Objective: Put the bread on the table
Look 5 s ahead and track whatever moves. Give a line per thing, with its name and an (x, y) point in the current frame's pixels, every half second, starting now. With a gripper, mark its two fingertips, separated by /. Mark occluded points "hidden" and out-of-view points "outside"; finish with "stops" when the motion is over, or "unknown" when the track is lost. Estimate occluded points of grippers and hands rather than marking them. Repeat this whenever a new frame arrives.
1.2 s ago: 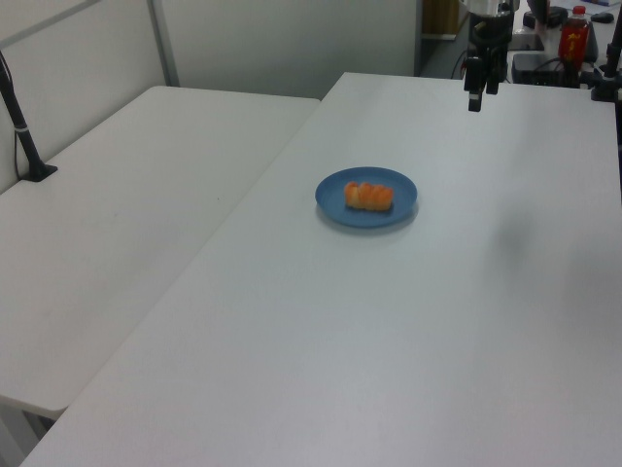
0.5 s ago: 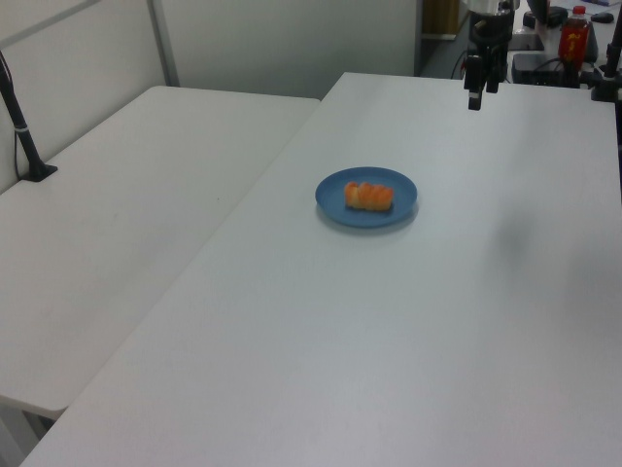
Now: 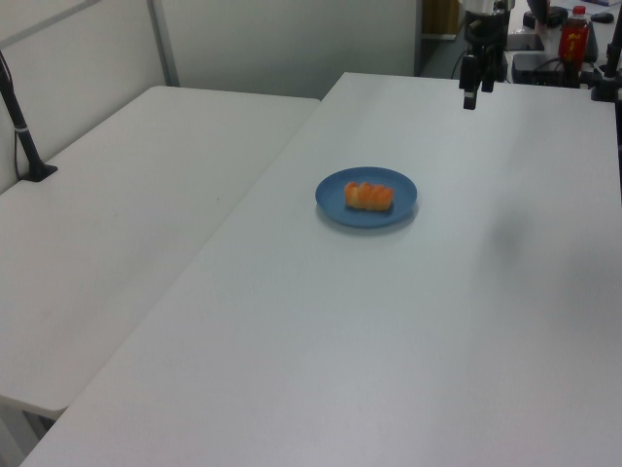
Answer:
orange-brown bread roll: (368, 197) (368, 197) (368, 197) (368, 197) (369, 197) (369, 196) (364, 159) (389, 150) (438, 236) (458, 327) (462, 368)
gripper: (485, 92)/(469, 109) (443, 100)/(426, 114) (401, 134)/(383, 149) (382, 167)/(365, 183) (374, 186)/(364, 198) (371, 192)/(369, 194) (363, 162)/(361, 164) (389, 139)/(388, 141) (430, 216)/(429, 218) (466, 326)/(465, 329) (463, 370)/(462, 373)

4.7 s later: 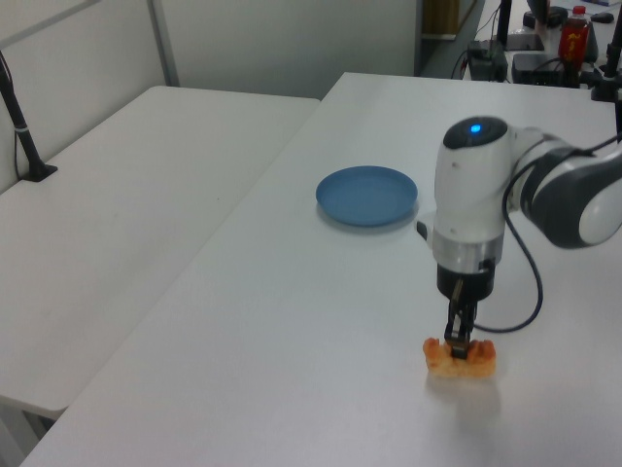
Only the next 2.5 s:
orange-brown bread roll: (460, 359) (463, 373) (462, 376) (467, 370) stops
gripper: (461, 350)/(460, 353) (465, 369)/(461, 379) (473, 355)/(458, 396) (469, 343)/(452, 382) (456, 237)/(440, 269) (460, 134)/(444, 158)

